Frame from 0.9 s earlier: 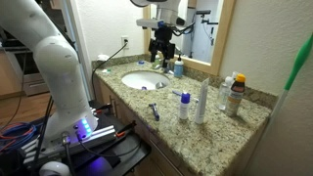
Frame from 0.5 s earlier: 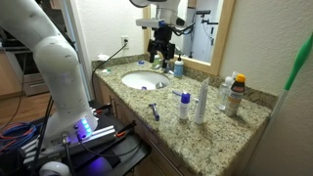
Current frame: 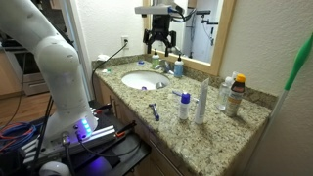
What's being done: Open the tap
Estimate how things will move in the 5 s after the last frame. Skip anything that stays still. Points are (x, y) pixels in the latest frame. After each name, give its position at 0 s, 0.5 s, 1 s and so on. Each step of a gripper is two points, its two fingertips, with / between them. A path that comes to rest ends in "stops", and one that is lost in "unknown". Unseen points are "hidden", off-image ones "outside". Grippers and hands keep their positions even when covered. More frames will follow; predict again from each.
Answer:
gripper: (167, 56)/(150, 54) (159, 55)/(143, 53) (139, 55)/(128, 50) (142, 54)/(132, 49) (148, 49)/(140, 44) (156, 55)/(149, 51) (161, 55)/(154, 50) (161, 61)/(156, 56) (162, 63)/(157, 59) stops

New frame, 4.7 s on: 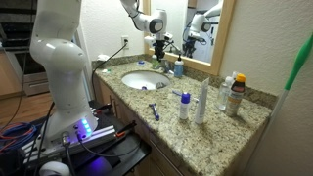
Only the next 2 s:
gripper: (160, 62)/(158, 61) (160, 61)/(159, 60) (165, 57)/(163, 55) (173, 38)/(171, 37) (165, 26)/(160, 20)

